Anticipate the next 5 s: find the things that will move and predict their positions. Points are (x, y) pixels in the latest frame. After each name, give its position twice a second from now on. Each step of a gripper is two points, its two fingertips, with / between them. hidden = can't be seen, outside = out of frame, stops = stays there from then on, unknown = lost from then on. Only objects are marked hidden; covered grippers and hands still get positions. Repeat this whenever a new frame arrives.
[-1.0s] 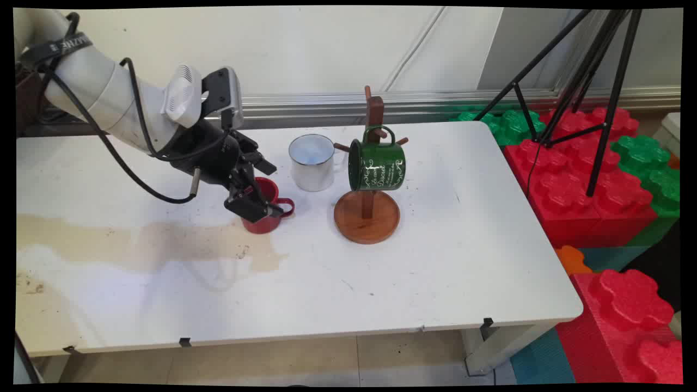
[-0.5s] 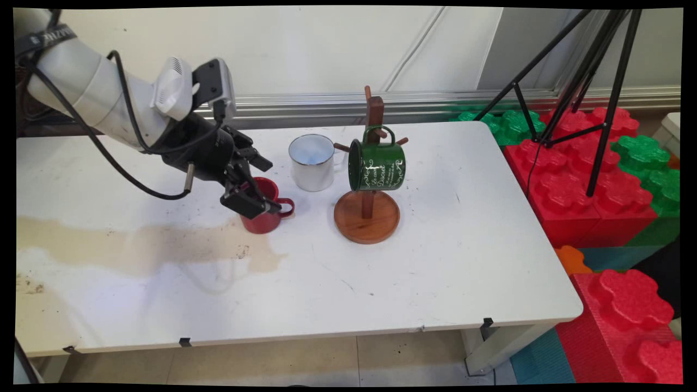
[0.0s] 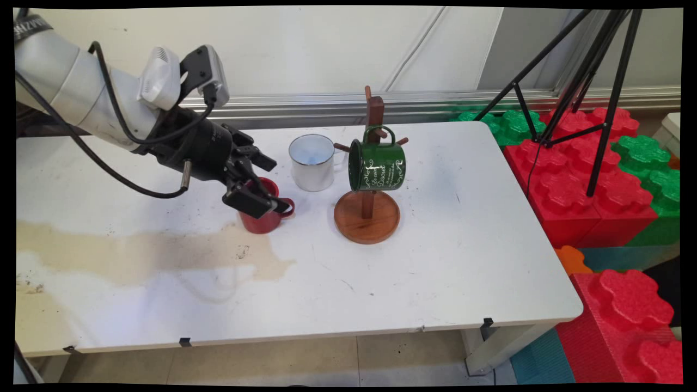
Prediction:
black robot gripper: (285, 207)/(273, 164) (315, 200)/(297, 161) (344, 193)/(320, 158) (373, 190)/(344, 160) (390, 187)/(361, 158) (395, 186)/(368, 158) (384, 177)/(376, 168) (369, 179)/(365, 174) (380, 176)/(376, 170) (385, 182)/(380, 177) (379, 194)/(375, 188)

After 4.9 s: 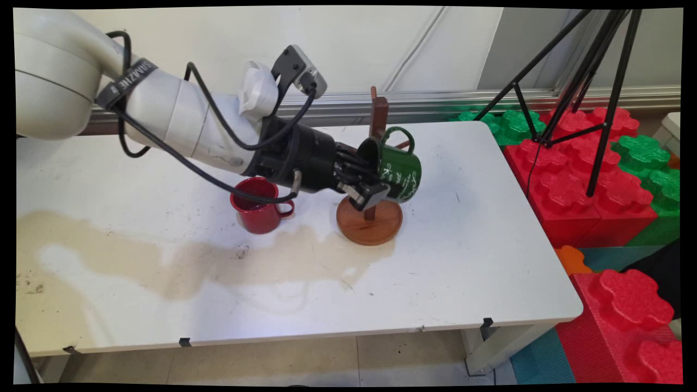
green mug: (390, 169) (365, 186) (324, 204) (267, 215) (241, 226) (215, 236) (200, 244) (198, 247) (199, 250) (196, 252) (192, 253)
black robot gripper: (387, 188)/(382, 183) (359, 208)/(356, 203) (317, 226)/(314, 221) (258, 237)/(256, 232) (232, 246)/(231, 241) (205, 255)/(205, 250) (191, 261)/(191, 256) (190, 264)/(190, 259) (190, 267)/(190, 262) (187, 269)/(187, 263) (183, 270)/(183, 264)

